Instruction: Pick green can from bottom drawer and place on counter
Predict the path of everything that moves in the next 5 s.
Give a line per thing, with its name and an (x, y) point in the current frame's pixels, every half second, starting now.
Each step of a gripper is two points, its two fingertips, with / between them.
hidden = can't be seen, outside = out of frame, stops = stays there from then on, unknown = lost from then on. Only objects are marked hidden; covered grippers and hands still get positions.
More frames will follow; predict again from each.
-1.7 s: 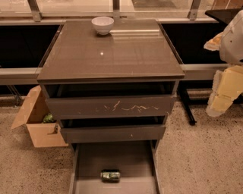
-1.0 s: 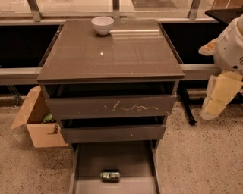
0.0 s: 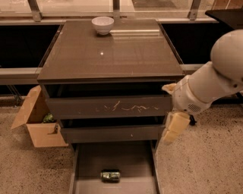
robot gripper with yellow fingers: (162, 88)/(166, 142) (155, 94)/(156, 148) (148, 104)/(150, 155) (140, 114)/(145, 163) (134, 122)/(139, 167) (128, 128)/(131, 169) (124, 132)/(128, 171) (121, 138)/(125, 175) (117, 146)/(122, 181) (115, 150)/(119, 183) (113, 152)/(117, 184)

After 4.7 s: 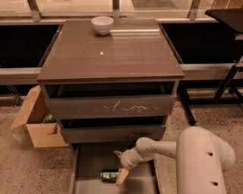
green can: (110, 176) (110, 176) (110, 176) (110, 176) (110, 176) (108, 174) (107, 172) (111, 172) (114, 172) (117, 172) (120, 169)
robot gripper with yellow fingers: (114, 152)/(118, 184) (113, 153)/(117, 184) (112, 154)/(115, 185) (110, 157)/(113, 185) (107, 163)/(109, 184) (106, 165)/(108, 181) (105, 165)/(107, 180) (109, 164)/(112, 180) (112, 164)/(116, 181) (114, 164)/(118, 181) (117, 160)/(121, 178)

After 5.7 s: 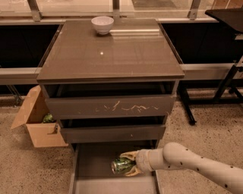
green can: (123, 165) (127, 161) (136, 148) (143, 138) (146, 131) (153, 107) (156, 86) (152, 72) (151, 65) (152, 50) (152, 41)
robot gripper with yellow fingers: (120, 156)/(125, 175) (124, 151)/(129, 171) (132, 138)/(137, 158) (138, 127)/(144, 149) (141, 120)/(147, 141) (147, 97)/(154, 119) (148, 75)/(159, 97) (143, 62)/(155, 84) (142, 55)/(153, 77) (146, 39)/(152, 62) (148, 30)/(151, 53)

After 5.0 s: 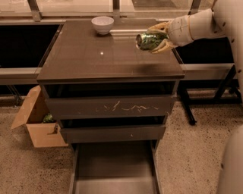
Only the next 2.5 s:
green can: (152, 41) (150, 40) (149, 42) (149, 41) (148, 42) (147, 44)
robot gripper with yellow fingers: (148, 30)/(151, 53) (147, 31)/(149, 51) (147, 33)/(147, 52) (147, 33)/(147, 52) (150, 27)/(148, 57) (153, 22)/(150, 62)

